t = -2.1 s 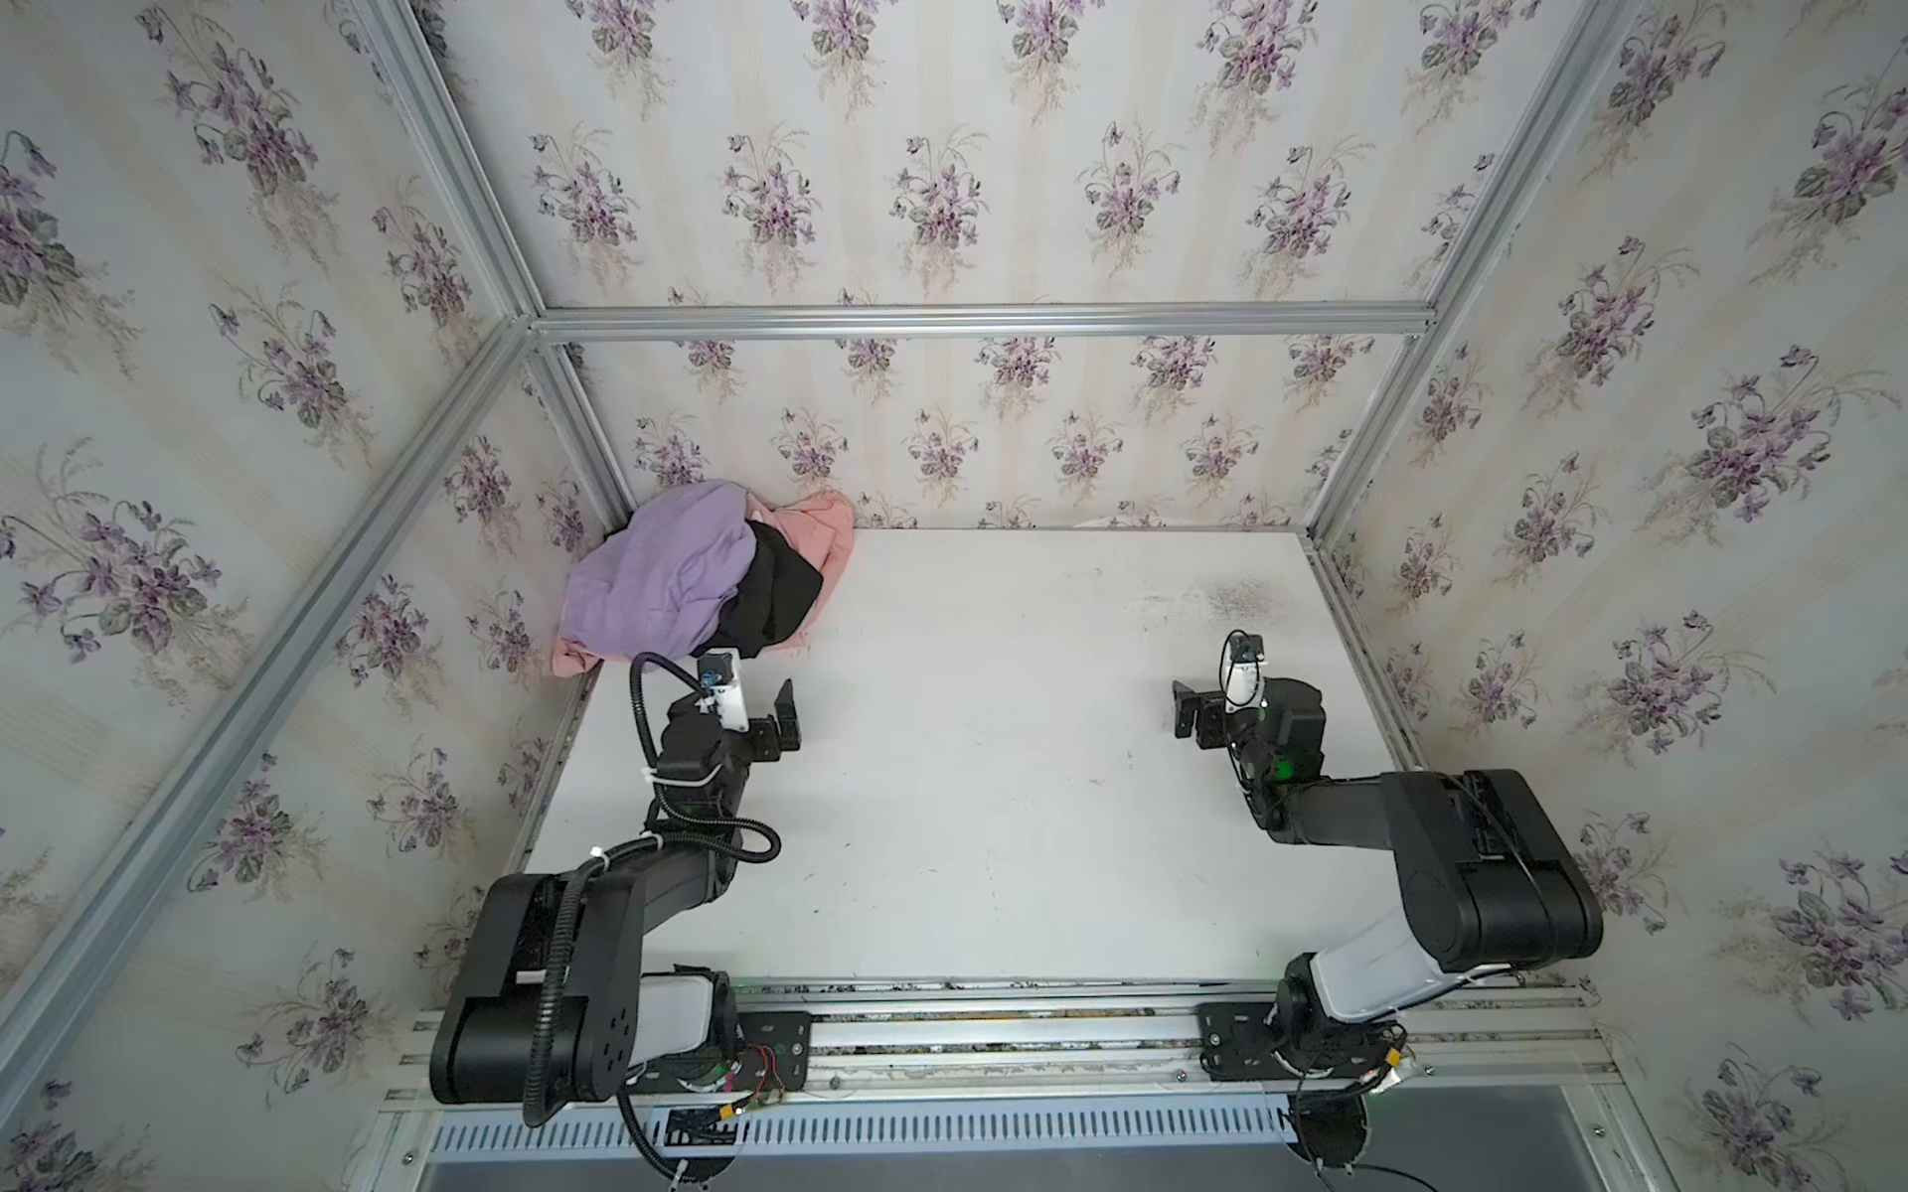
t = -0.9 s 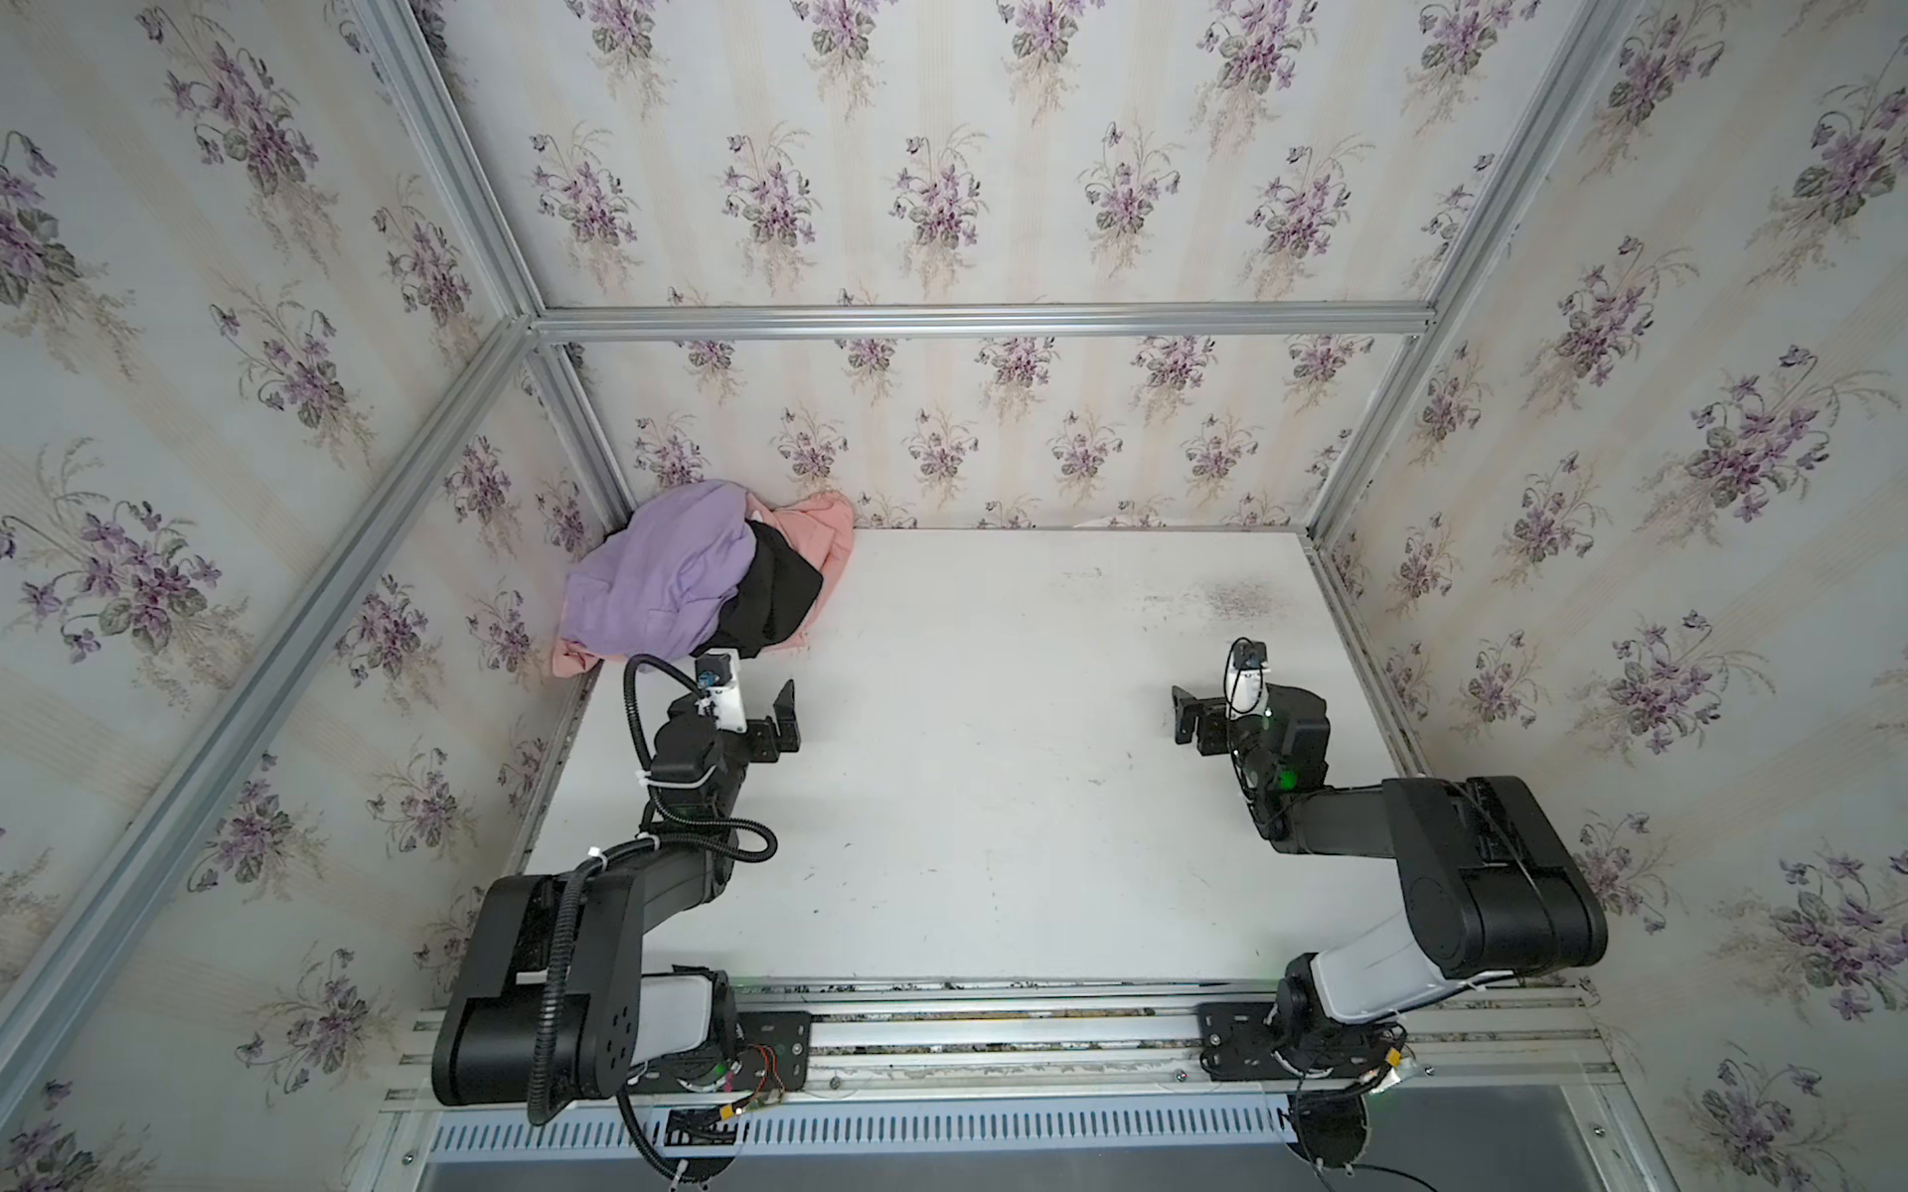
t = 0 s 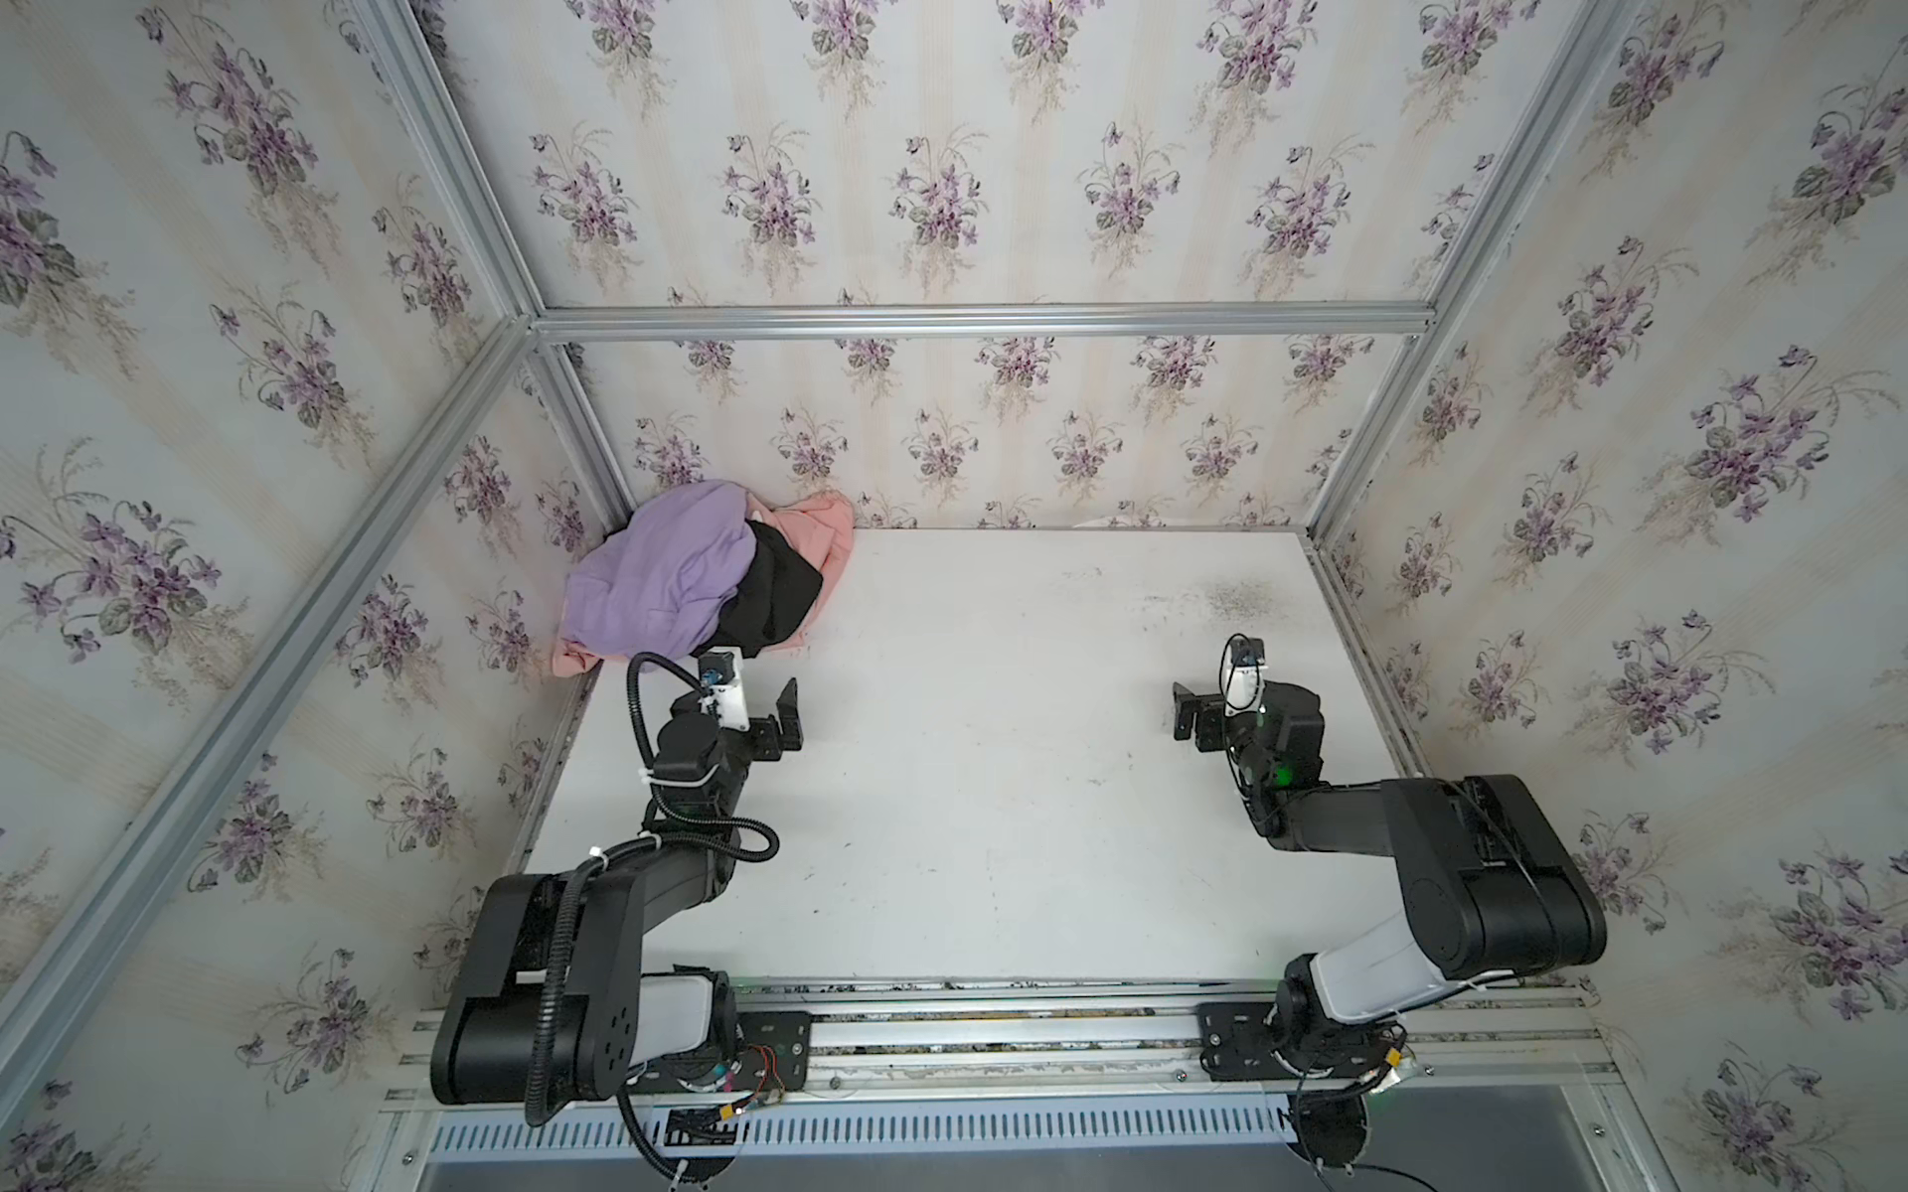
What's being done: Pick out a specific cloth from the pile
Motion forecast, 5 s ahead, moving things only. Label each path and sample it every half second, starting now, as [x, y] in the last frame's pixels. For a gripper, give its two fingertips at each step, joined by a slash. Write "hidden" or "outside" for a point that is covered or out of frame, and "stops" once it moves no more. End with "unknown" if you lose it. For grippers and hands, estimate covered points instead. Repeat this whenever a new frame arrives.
robot's left gripper: [721, 682]/[796, 685] [721, 682]/[796, 684] [716, 672]/[792, 673] [706, 643]/[785, 642] [707, 622]/[782, 605] [710, 608]/[784, 592] [716, 605]/[787, 598] [723, 611]/[790, 607] [743, 620]/[780, 615] [751, 611]/[766, 609] [750, 595]/[760, 593]
robot's right gripper: [1174, 688]/[1244, 681] [1174, 688]/[1244, 681] [1181, 687]/[1251, 682] [1184, 676]/[1258, 670] [1140, 659]/[1214, 641] [1063, 671]/[1126, 640] [1018, 683]/[1076, 644] [972, 705]/[1024, 657] stops

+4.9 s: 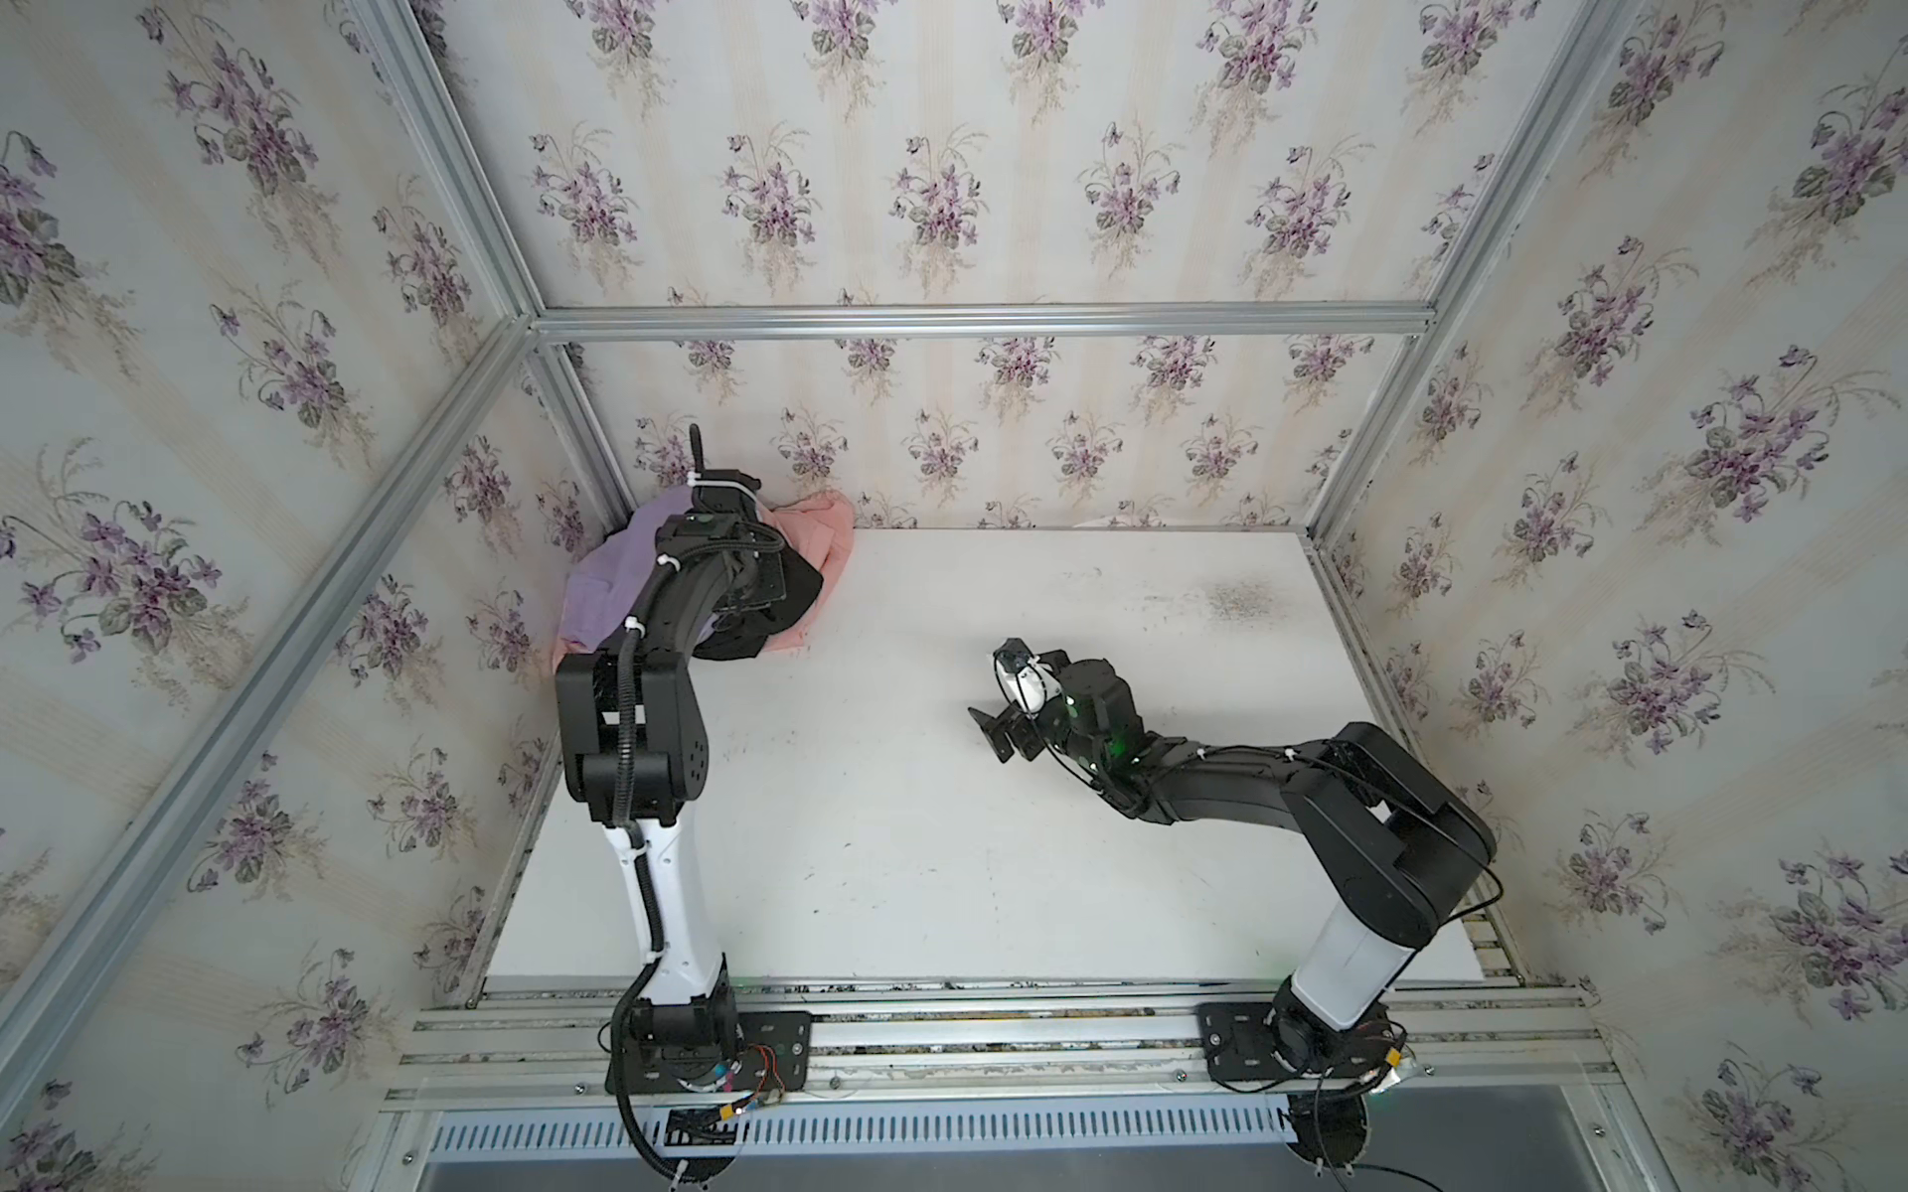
black cloth: [754, 587] [752, 587] [747, 586] [744, 582] [739, 575] [739, 562] [747, 551] [757, 540] [778, 521] stops
purple cloth: [656, 575] [651, 575] [646, 576] [643, 579] [642, 582] [646, 584] [652, 586] [659, 591] [674, 602] [689, 614] [698, 626]
robot's left gripper: [750, 598]/[761, 597] [750, 572]/[757, 571] [748, 536]/[755, 535] [744, 520]/[750, 518] [741, 487]/[745, 486] [723, 438]/[727, 437] [723, 415]/[726, 414] [727, 392]/[731, 392] [726, 371]/[731, 370] [739, 368]/[743, 367] [752, 377]/[756, 375]

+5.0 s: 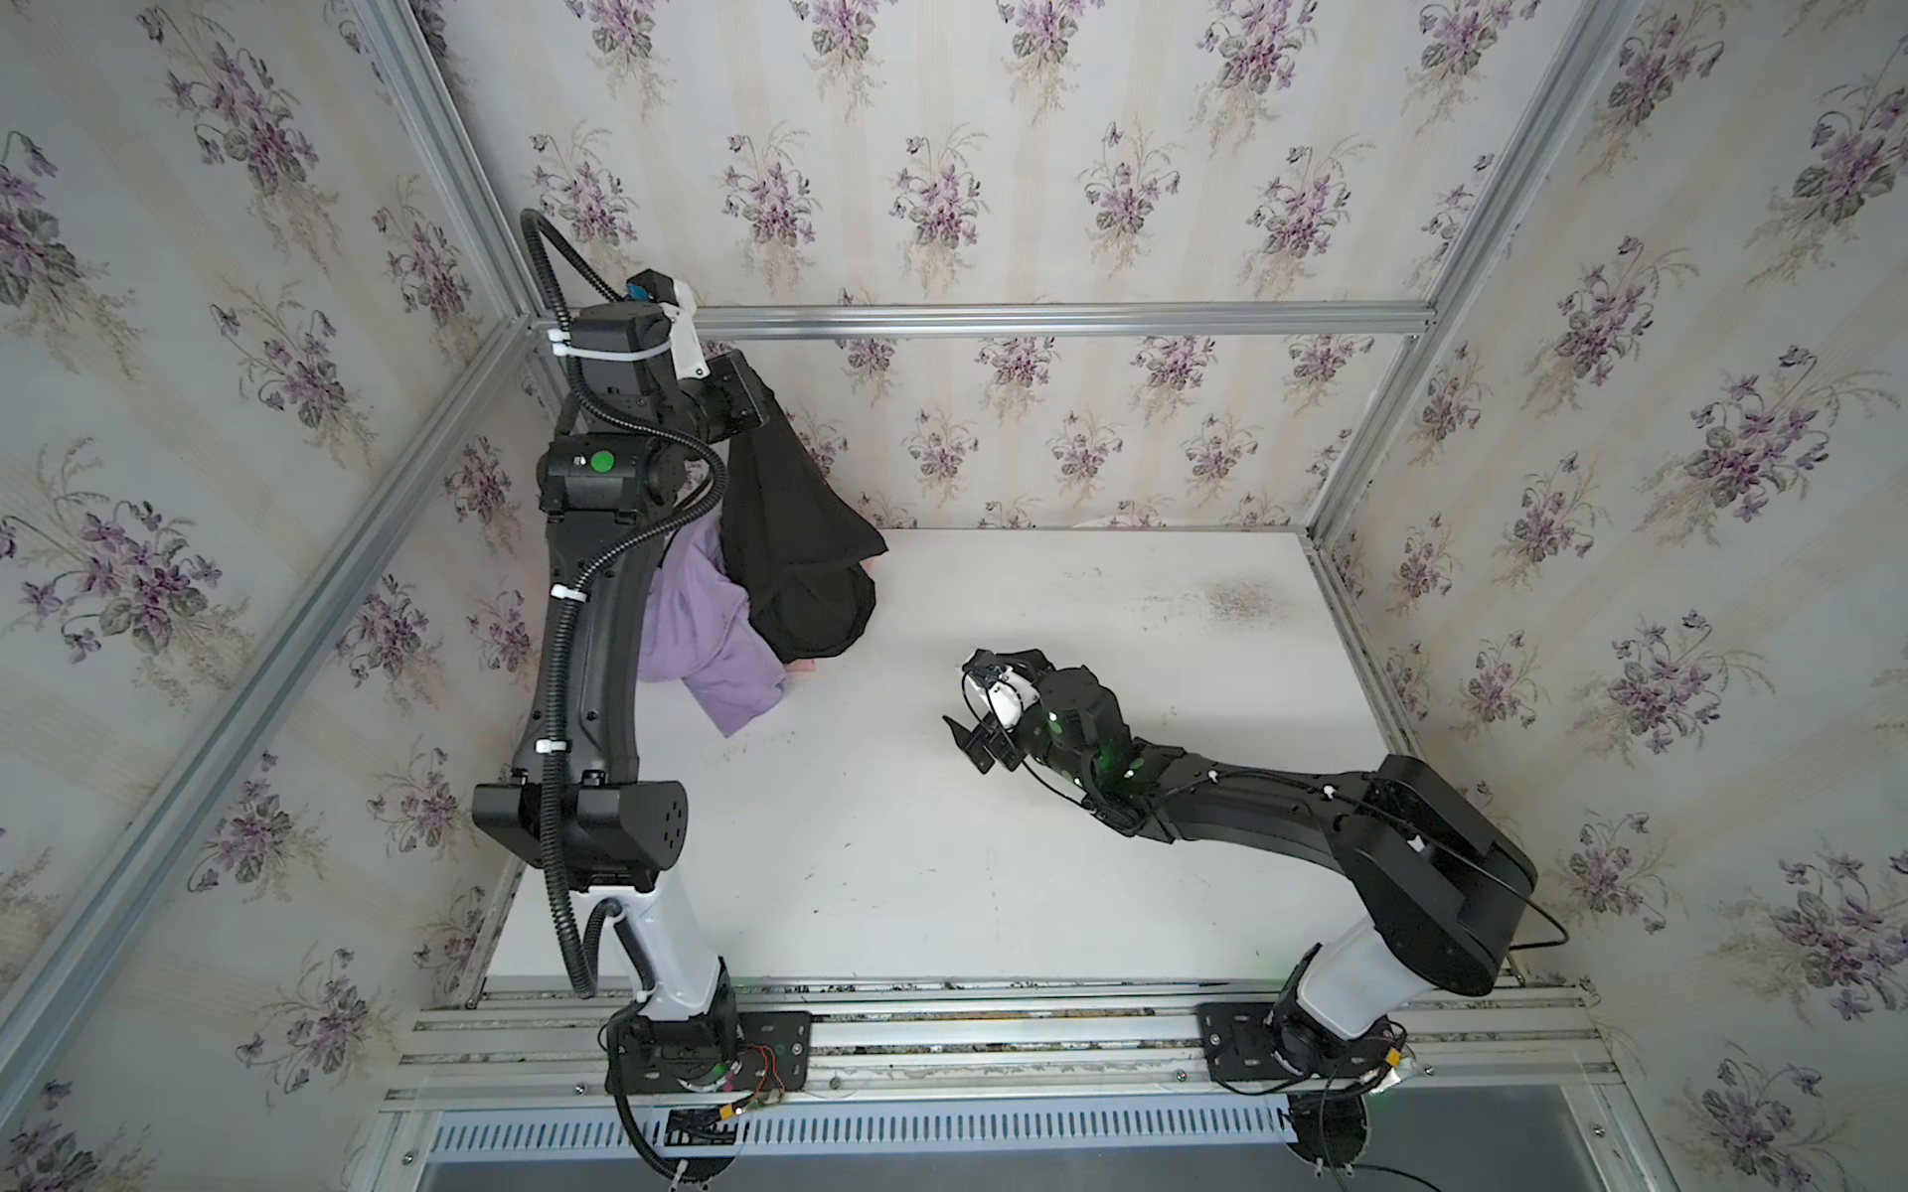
black cloth: [793, 521] [796, 517] [803, 505] [818, 489] [839, 475] [874, 466] [921, 509] [992, 560] [1023, 592] [1021, 617] [1032, 636]
purple cloth: [698, 626] [701, 627] [709, 630] [715, 637] [720, 647] [726, 655] [743, 653] stops
robot's left gripper: [752, 377]/[756, 375] [756, 372]/[759, 370] [749, 340]/[752, 338] [765, 305]/[767, 303] [780, 274]/[782, 271] [814, 239]/[816, 236] [909, 268]/[911, 266] [1008, 359]/[1011, 357] [1068, 414]/[1071, 413] [1061, 422]/[1065, 420] [1009, 420]/[1070, 409]
robot's right gripper: [946, 718]/[996, 659] [947, 715]/[998, 655] [948, 708]/[1000, 648] [954, 698]/[1010, 637] [964, 688]/[1022, 624] [981, 645]/[1048, 570] [1014, 614]/[1089, 521] [1014, 566]/[1095, 477] [1005, 528]/[1069, 479] [1040, 499]/[1046, 495] [1058, 494]/[1063, 491]

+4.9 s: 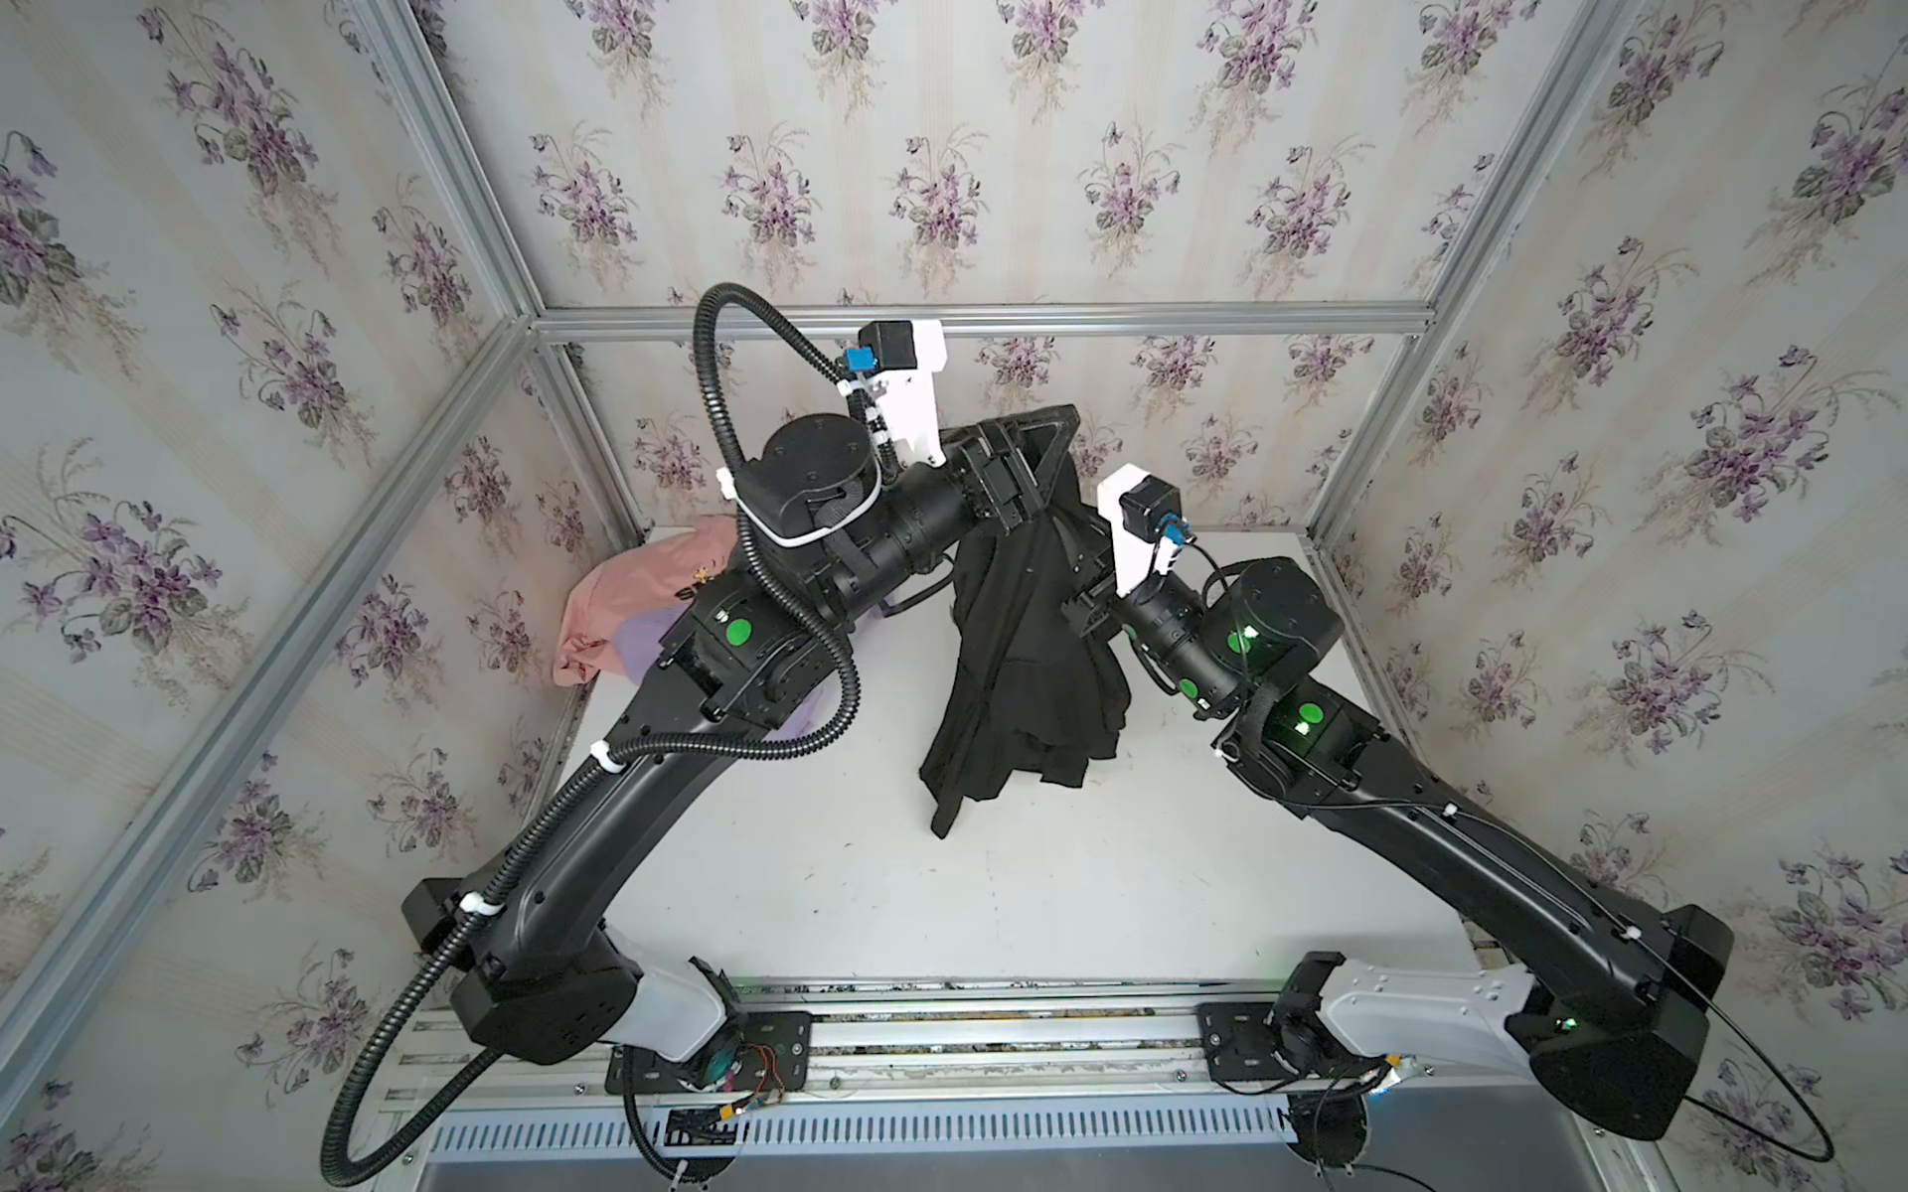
black cloth: [1029, 632] [1045, 652] [1050, 679] [1040, 709] [1027, 732] [1017, 754] stops
robot's left gripper: [1026, 424]/[1074, 414] [955, 423]/[1037, 417] [918, 453]/[999, 446] [910, 459]/[991, 452] [908, 461]/[988, 453] [905, 464]/[985, 456] [902, 471]/[982, 462] [890, 471]/[969, 463] [892, 506]/[969, 499] stops
robot's right gripper: [1048, 498]/[1054, 495] [1081, 506]/[1086, 503] [1071, 547]/[1076, 544] [1054, 580]/[1058, 577] [1036, 622]/[1040, 619] [1007, 665]/[1010, 662] [978, 701]/[982, 698] [965, 723]/[968, 720] [976, 721]/[979, 720] [1002, 713]/[1005, 712] [1024, 702]/[1026, 703]

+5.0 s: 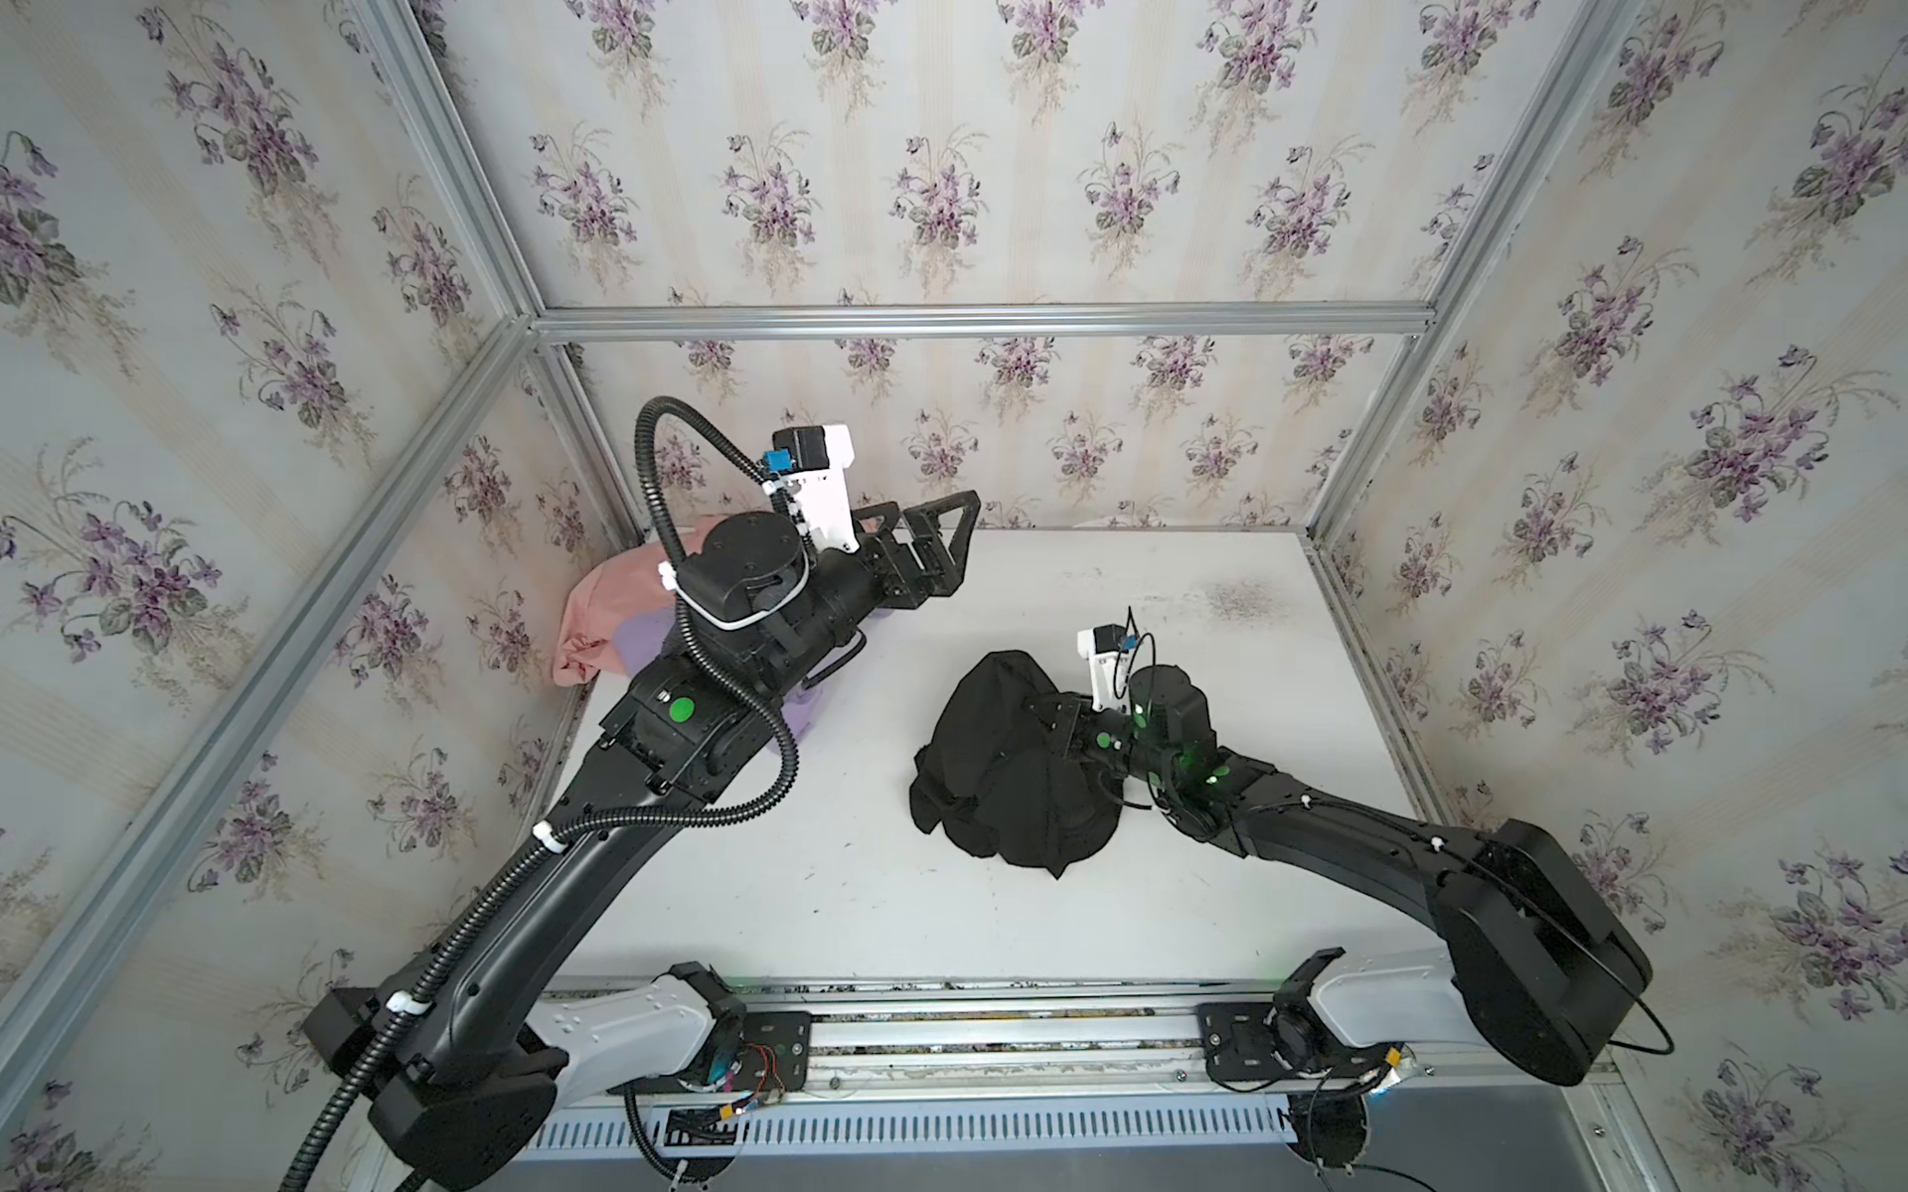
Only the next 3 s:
robot's left gripper: [898, 507]/[975, 499] [895, 507]/[971, 499] [892, 512]/[968, 503] [891, 517]/[966, 509] [835, 589]/[916, 586] [736, 709]/[818, 714] [702, 704]/[780, 701]
robot's right gripper: [1023, 704]/[1026, 704] [1043, 727]/[1046, 728] [1049, 740]/[1059, 746] [1052, 722]/[1075, 734] [1112, 722]/[1157, 723] [1162, 746]/[1222, 728] [1192, 675]/[1269, 676]

